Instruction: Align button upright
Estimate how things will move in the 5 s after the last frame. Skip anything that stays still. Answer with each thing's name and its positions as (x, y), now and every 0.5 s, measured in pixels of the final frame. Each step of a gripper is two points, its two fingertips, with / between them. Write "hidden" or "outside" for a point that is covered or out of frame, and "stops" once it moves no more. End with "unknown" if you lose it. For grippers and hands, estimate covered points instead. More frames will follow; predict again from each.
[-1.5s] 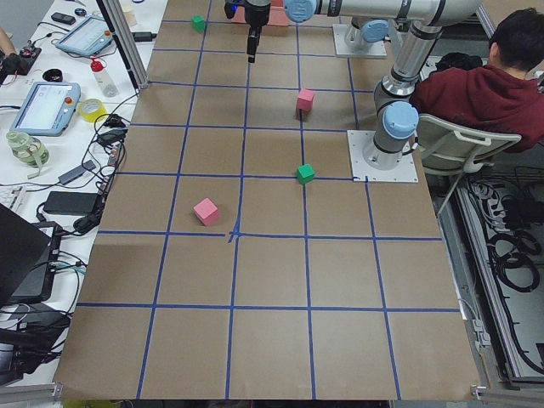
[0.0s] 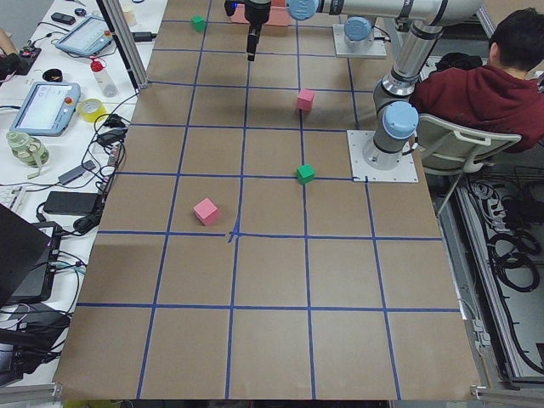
yellow-capped push button: hidden hidden hidden hidden hidden hidden hidden hidden hidden (222, 29) (221, 44)
robot's right gripper: outside outside (259, 2)/outside (261, 8)/outside (262, 11)/(266, 1) (262, 12)/(265, 6) (260, 6)/(262, 1) outside outside (232, 26)/(234, 21) (233, 59)/(234, 53)

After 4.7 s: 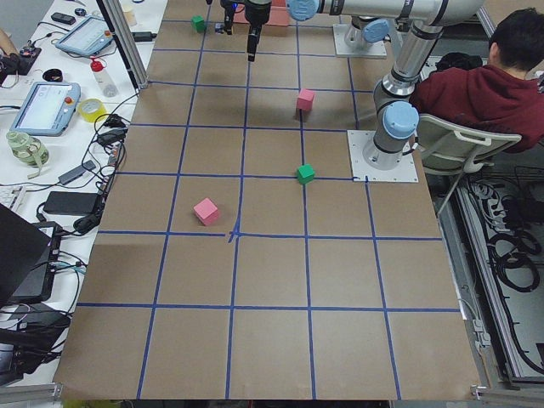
yellow-capped push button: (222, 29) (221, 51) (220, 73) (223, 82) (227, 88) stops
robot's left gripper: (251, 62)/(255, 46) (250, 62)/(254, 45) (250, 62)/(254, 46) (250, 62)/(254, 45) (248, 66)/(252, 50) (247, 77)/(250, 61) (245, 88)/(246, 73) (245, 88)/(244, 77) (242, 91)/(240, 79) (235, 89)/(236, 76) (231, 91)/(233, 79)
robot's right gripper: (232, 39)/(233, 33) (233, 66)/(233, 60) (229, 82)/(230, 75) (232, 90)/(233, 84) (235, 93)/(236, 86) (231, 80)/(233, 67) (231, 48)/(236, 36) (241, 27)/(246, 16) (261, 12)/outside (267, 3)/outside outside

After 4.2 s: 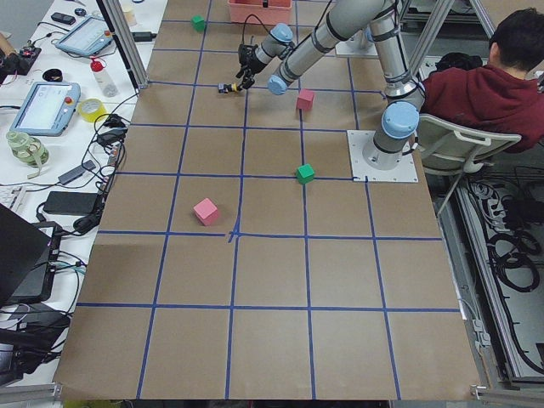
yellow-capped push button: (227, 88) (226, 88) (224, 88) (222, 86) (225, 81) (235, 76) (245, 71) hidden hidden hidden (246, 82)
robot's left gripper: (238, 90)/(238, 78) (232, 89)/(234, 76) (229, 93)/(231, 81) (226, 90)/(227, 85) (222, 86)/(222, 81) (234, 79)/(233, 74) (252, 70)/(248, 65) (249, 77)/(244, 73) (248, 80)/(242, 76) (250, 82)/(244, 77) (248, 87)/(234, 75)
robot's right gripper: (267, 8)/outside (265, 0)/outside outside outside outside outside outside outside outside stops

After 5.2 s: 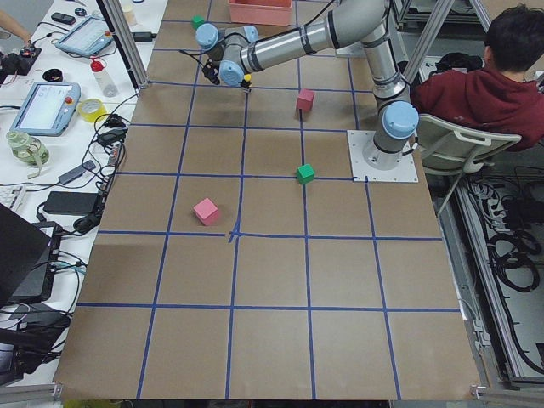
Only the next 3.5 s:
robot's left gripper: (244, 85)/(232, 72) (243, 75)/(239, 58) (253, 67)/(257, 50) (244, 61)/(251, 45) (245, 60)/(253, 44) (250, 57)/(257, 40) (253, 59)/(257, 43) (256, 59)/(258, 43)

